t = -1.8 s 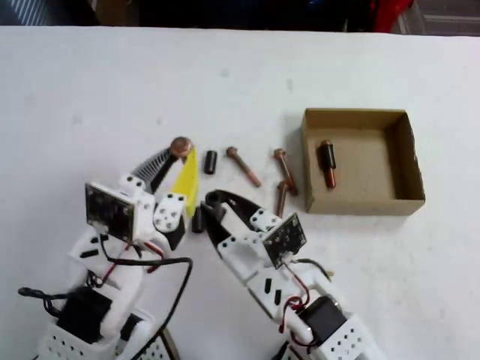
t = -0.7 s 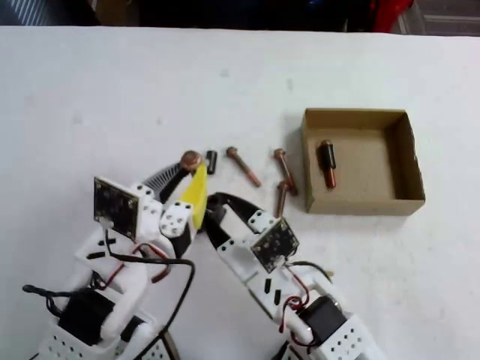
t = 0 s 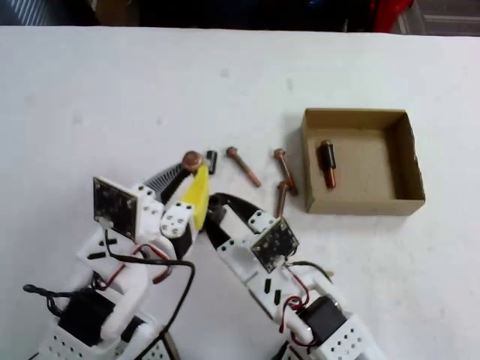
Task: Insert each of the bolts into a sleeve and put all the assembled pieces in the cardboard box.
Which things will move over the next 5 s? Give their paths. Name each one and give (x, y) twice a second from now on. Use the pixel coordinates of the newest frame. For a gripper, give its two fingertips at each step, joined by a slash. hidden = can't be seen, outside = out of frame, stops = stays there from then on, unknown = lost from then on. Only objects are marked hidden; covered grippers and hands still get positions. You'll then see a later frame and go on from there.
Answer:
copper bolt: (193, 166) (199, 169) (204, 171) (205, 174) (206, 174) (206, 169) (196, 166) (202, 168) (204, 169) (203, 172) (207, 181)
left gripper: (188, 164)/(205, 163) (193, 166)/(210, 165) (198, 169)/(215, 168) (199, 172)/(217, 171) (200, 172)/(218, 171) (200, 167)/(218, 166) (190, 163)/(207, 163) (196, 166)/(213, 165) (198, 167)/(215, 167) (197, 170)/(215, 169) (199, 174)/(222, 177)

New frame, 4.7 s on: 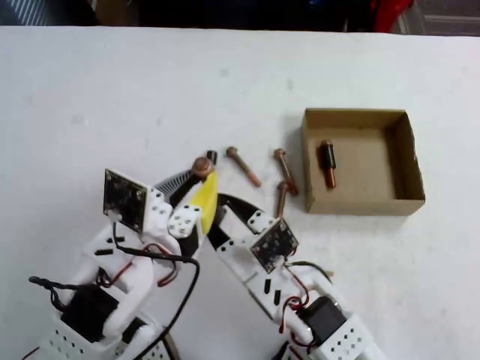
copper bolt: (203, 173) (209, 185) (214, 197) (216, 206) (214, 207) (214, 208) (228, 205) (269, 193) (311, 169) (330, 157) (341, 156)
black sleeve: hidden hidden hidden (216, 205) (215, 206) hidden (228, 203) (269, 191) (311, 167) hidden hidden
left gripper: (197, 171)/(215, 170) (200, 176)/(226, 181) (202, 181)/(238, 192) (201, 182)/(248, 199) (192, 173)/(246, 195) (160, 166)/(201, 178) (124, 177)/(136, 175) (122, 202)/(126, 202) (131, 218)/(135, 217) (136, 232)/(141, 232) (139, 241)/(145, 241)
right gripper: (204, 207)/(217, 193) (206, 206)/(220, 193) (207, 205)/(222, 192) (207, 206)/(222, 192) (204, 207)/(219, 193) (204, 208)/(220, 195) (218, 205)/(235, 193) (258, 193)/(277, 185) (299, 166)/(319, 164) (321, 152)/(337, 151) (334, 149)/(348, 149)

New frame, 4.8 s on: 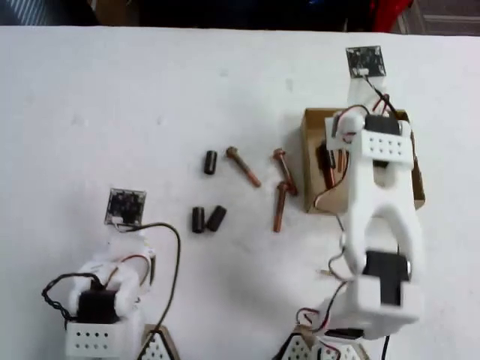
copper bolt: (341, 150) (341, 164) (343, 166) (342, 166) hidden hidden hidden hidden hidden (343, 166) (343, 166)
copper bolt with black sleeve: (328, 163) (328, 163) (316, 166) (316, 166) (316, 166) (316, 166) (316, 166) hidden hidden (316, 166) (316, 166)
right gripper: (335, 144)/(348, 143) (334, 157)/(348, 157) (333, 160)/(353, 157) (334, 157)/(356, 154) (332, 152)/(355, 148) (327, 145)/(351, 140) (323, 139)/(347, 133) (276, 174)/(299, 163) (253, 192)/(276, 186) (232, 205)/(255, 204) (218, 208)/(241, 211)

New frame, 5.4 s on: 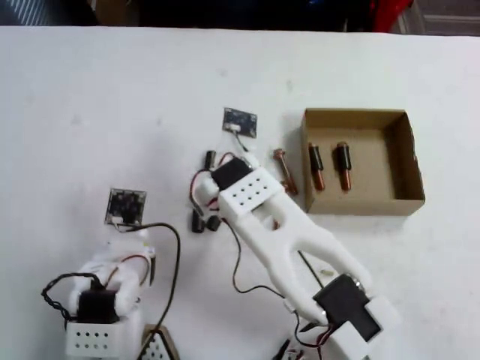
copper bolt: (343, 166) (343, 166) (343, 166) (343, 166) (343, 166) (343, 166) (343, 166) (342, 166) (337, 166) (329, 168) (329, 168)
black sleeve: (343, 158) (343, 158) (343, 158) (343, 158) (343, 158) (343, 158) (343, 158) (342, 158) (336, 159) (326, 160) (326, 160)
black sleeve: (216, 218) (216, 218) (216, 218) (216, 218) (231, 221) (262, 218) (263, 214) (257, 210) (262, 209) stops
right gripper: (209, 208)/(232, 214) (209, 210)/(230, 218) (209, 211)/(228, 220) (210, 213)/(224, 220) (224, 217)/(239, 220) (254, 218)/(266, 212) (255, 215)/(267, 207) (250, 212)/(262, 204) (255, 210)/(267, 202) stops

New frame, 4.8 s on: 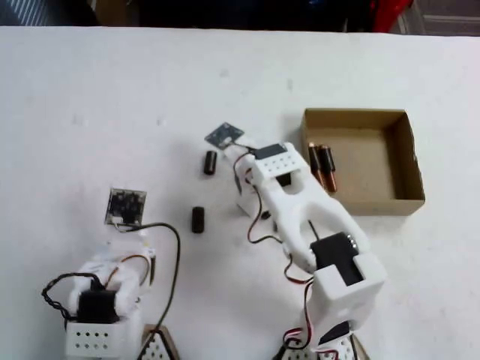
left gripper: (139, 241)/(145, 241) (139, 241)/(145, 241) (139, 241)/(145, 241) (139, 241)/(145, 241) (139, 241)/(145, 241) (139, 241)/(145, 241) (136, 232)/(141, 232) (131, 220)/(136, 220) (124, 202)/(129, 202) (156, 184)/(170, 183) (192, 167)/(216, 165)
right gripper: (254, 211)/(266, 202) (255, 207)/(267, 199) (259, 202)/(271, 194) (267, 196)/(280, 187) (267, 203)/(281, 194) (286, 192)/(302, 185) (297, 186)/(313, 181) (303, 184)/(320, 180) (309, 182)/(325, 178) stops

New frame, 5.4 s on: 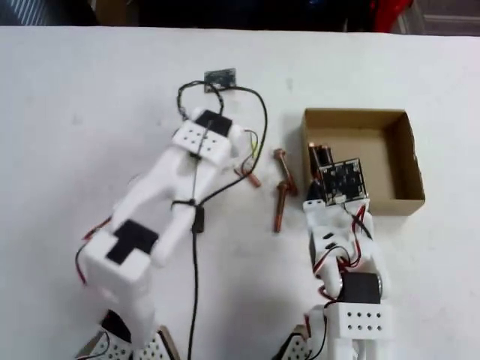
copper bolt: (243, 166) (243, 166) (243, 166) (241, 167) (237, 169) (237, 175) (237, 183) (236, 189) (234, 193) (232, 196) hidden
left gripper: (221, 155)/(253, 151) (228, 162)/(258, 150) (227, 164)/(254, 148) (227, 164)/(250, 151) (227, 163)/(240, 158) (232, 166)/(243, 165) (235, 171)/(247, 174) (235, 177)/(246, 181) (232, 182)/(244, 186) (229, 185)/(241, 191) (221, 205)/(230, 211)
right gripper: (314, 182)/(331, 179) (314, 182)/(331, 179) (314, 182)/(331, 179) (314, 182)/(331, 179) (314, 182)/(330, 179) (313, 183)/(329, 180) (313, 183)/(329, 180) (313, 183)/(329, 180) (312, 183)/(329, 180) (311, 184)/(327, 181) (293, 193)/(310, 187)

